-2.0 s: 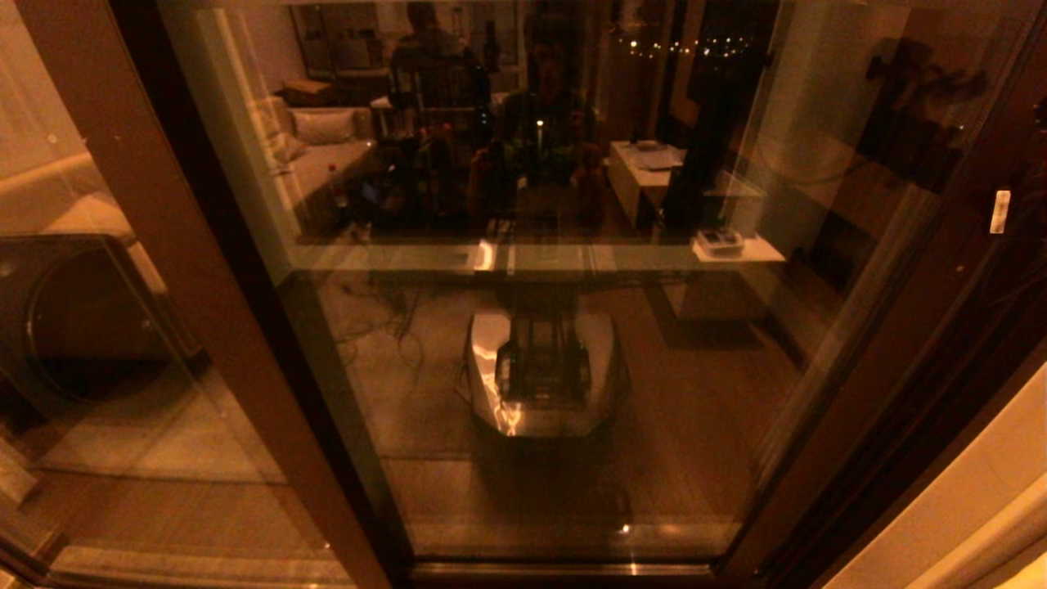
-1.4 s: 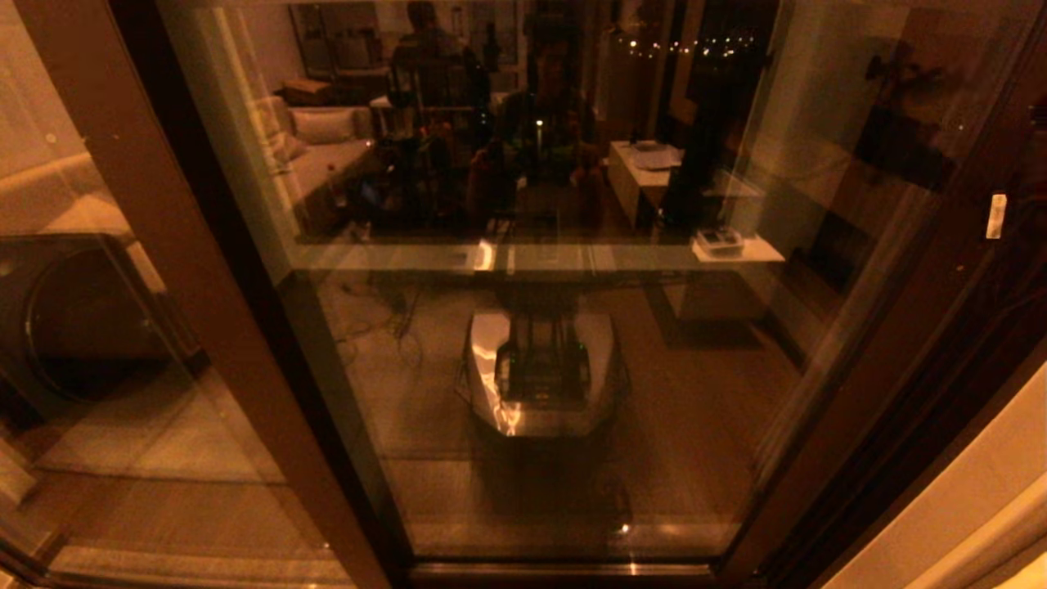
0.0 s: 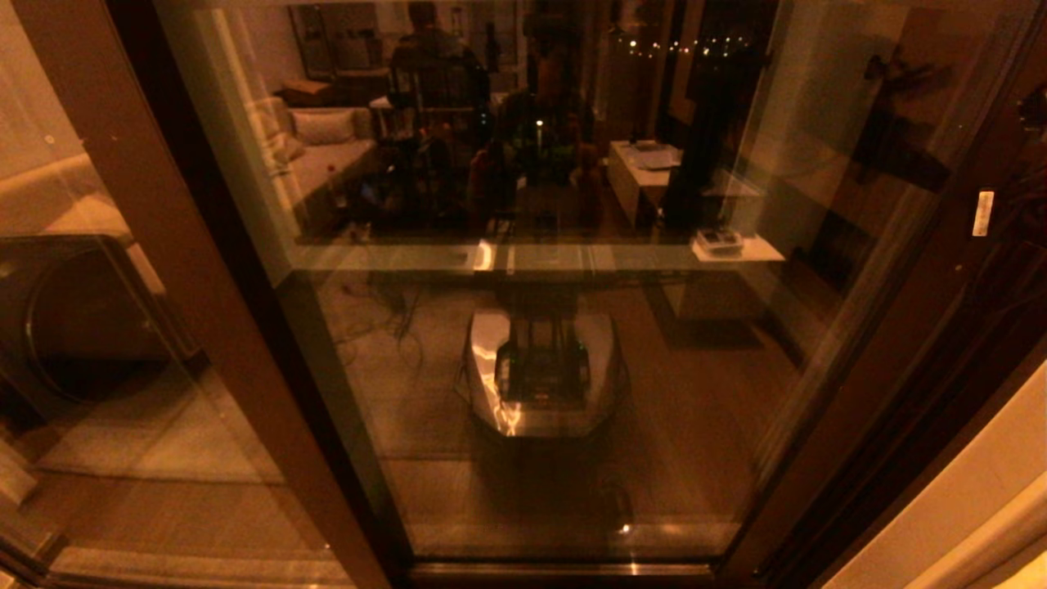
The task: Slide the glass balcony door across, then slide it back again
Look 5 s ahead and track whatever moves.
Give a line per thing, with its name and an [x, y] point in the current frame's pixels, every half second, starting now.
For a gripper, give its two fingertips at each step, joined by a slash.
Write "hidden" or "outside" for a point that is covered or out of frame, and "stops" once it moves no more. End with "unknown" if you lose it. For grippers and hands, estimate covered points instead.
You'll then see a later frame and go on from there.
dark-framed sliding glass door: [553, 265] [555, 265] [557, 265] [561, 265] [577, 265] [594, 265] stops
right gripper: [959, 213]/[970, 177] [960, 210]/[972, 174] [962, 207]/[974, 172] [964, 204]/[976, 170] [975, 203]/[986, 169] [986, 201]/[997, 167] [994, 198]/[1004, 165] [986, 198]/[997, 165] stops

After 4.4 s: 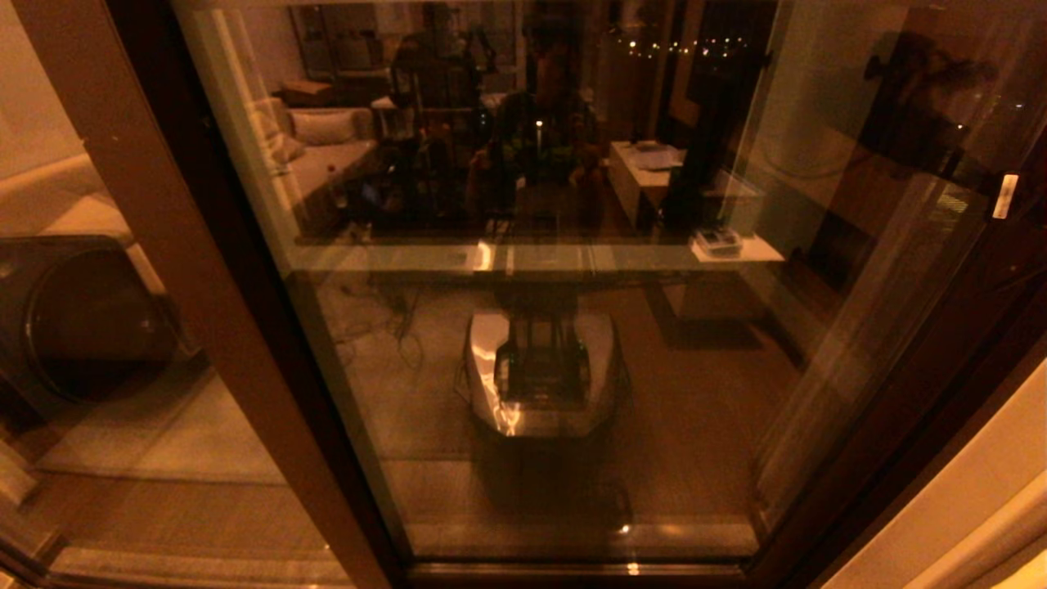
right gripper: [980, 196]/[991, 164] [981, 196]/[993, 163] [975, 193]/[986, 160] [972, 193]/[983, 160] [968, 193]/[980, 160] [967, 195]/[978, 162] [971, 195]/[983, 162] [982, 192]/[994, 160] [1003, 191]/[1014, 159] outside outside

